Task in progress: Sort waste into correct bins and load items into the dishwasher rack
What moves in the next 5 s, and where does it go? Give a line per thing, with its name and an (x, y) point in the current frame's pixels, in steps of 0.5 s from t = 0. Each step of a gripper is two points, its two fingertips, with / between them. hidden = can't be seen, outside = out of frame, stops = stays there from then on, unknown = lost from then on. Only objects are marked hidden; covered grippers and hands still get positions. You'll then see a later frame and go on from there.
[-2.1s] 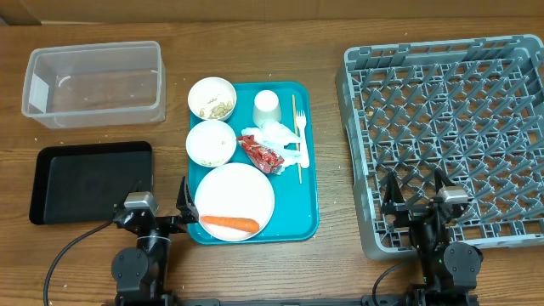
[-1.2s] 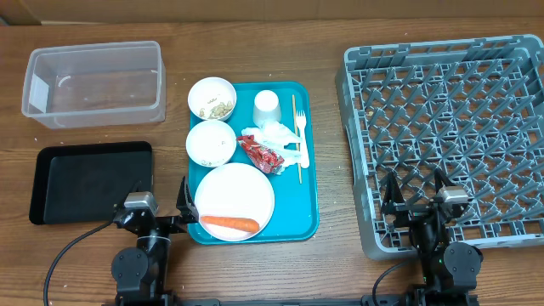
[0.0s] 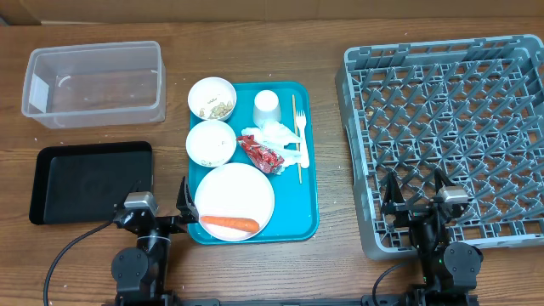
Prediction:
robot's left gripper: (141, 182)/(184, 178) (167, 180)/(204, 183) (205, 185)/(232, 207) (197, 193)/(227, 201) (207, 175)/(234, 175) (203, 204)/(239, 191) (212, 226)/(247, 199) (225, 234)/(256, 206) (225, 236)/(252, 204) (224, 231)/(248, 197) (227, 230)/(247, 200)

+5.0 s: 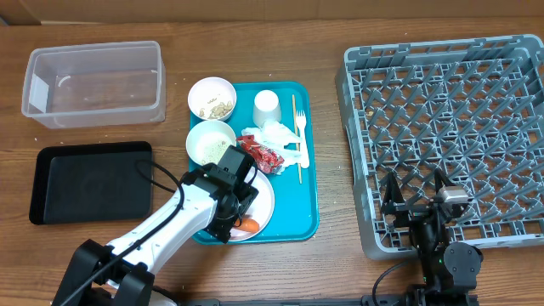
orange carrot: (230, 224) (232, 218) (233, 214) (229, 207) (188, 194) (114, 184) (99, 194) stops
robot's left gripper: (227, 230)/(247, 200) (230, 223)/(240, 207) (233, 217)/(238, 209) (234, 217)/(238, 209) (198, 178)/(203, 170) (114, 192)/(115, 183) (100, 206)/(103, 166) (115, 176)/(132, 134) (190, 149)/(227, 137) (201, 150)/(237, 149) (199, 137)/(238, 137)

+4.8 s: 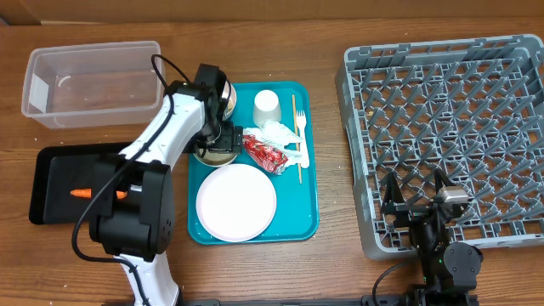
white bowl: (215, 144) (215, 144) (215, 144) (212, 144) (211, 144) (209, 138) (179, 150) (142, 166) (112, 178) (114, 170) (117, 167)
robot's left gripper: (200, 150)/(237, 150) (212, 145)/(250, 148) (217, 150)/(241, 155) (221, 150)/(238, 154) (228, 150)/(240, 153) (232, 146)/(232, 146) (219, 114)/(219, 114) (131, 130)/(131, 130) (110, 161)/(110, 161) (113, 155)/(113, 155) (113, 152)/(113, 151)

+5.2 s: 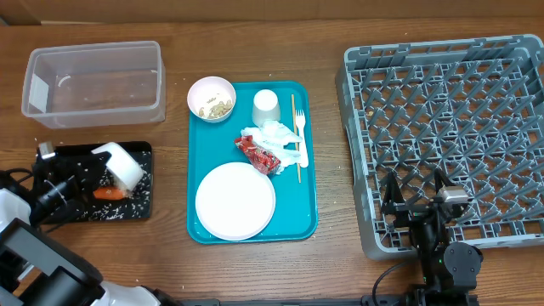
white bowl: (118, 167) (94, 176) (88, 167) (89, 167) (97, 168) (90, 163) (94, 166) (106, 154) (136, 144) (169, 138) (202, 133)
robot's left gripper: (109, 155)/(109, 155) (82, 166)/(82, 166) (75, 161)/(75, 160) (76, 161)/(76, 160) (86, 163)/(86, 163) (85, 161)/(85, 161) (83, 158)/(83, 158) (95, 149)/(95, 149) (179, 131)/(179, 131) (229, 128)/(229, 128) (234, 127)/(234, 127)

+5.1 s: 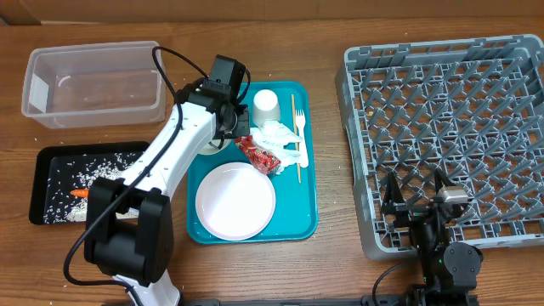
white bowl: (209, 132) (211, 138) (212, 144) stops
pale pink bowl: hidden hidden hidden (212, 99) hidden hidden (205, 94) (178, 115) (145, 141) (112, 167) (122, 168)
robot's left gripper: (234, 127)/(234, 127) (231, 131)/(234, 131) (223, 99)/(255, 98) (217, 95)/(247, 101) (219, 100)/(245, 109) (218, 103)/(236, 110) (227, 105)/(229, 106) (229, 70)/(229, 70) (159, 99)/(159, 99) (116, 145)/(116, 145) (116, 154)/(115, 154)

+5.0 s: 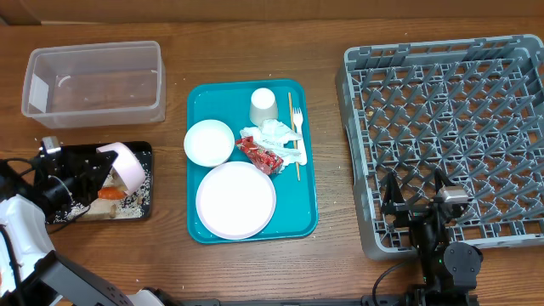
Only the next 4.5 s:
pale pink bowl: (122, 168) (108, 166) (113, 162) (94, 167) (102, 154) (163, 125) (193, 105) (210, 92) (215, 99) (215, 99)
robot's left gripper: (116, 154)/(115, 154) (96, 155)/(96, 155) (97, 153)/(97, 153) (79, 160)/(78, 160) (91, 152)/(91, 152) (178, 127)/(178, 127) (234, 95)/(235, 95) (231, 101)/(232, 101) (227, 103)/(230, 104) (196, 152)/(241, 159)

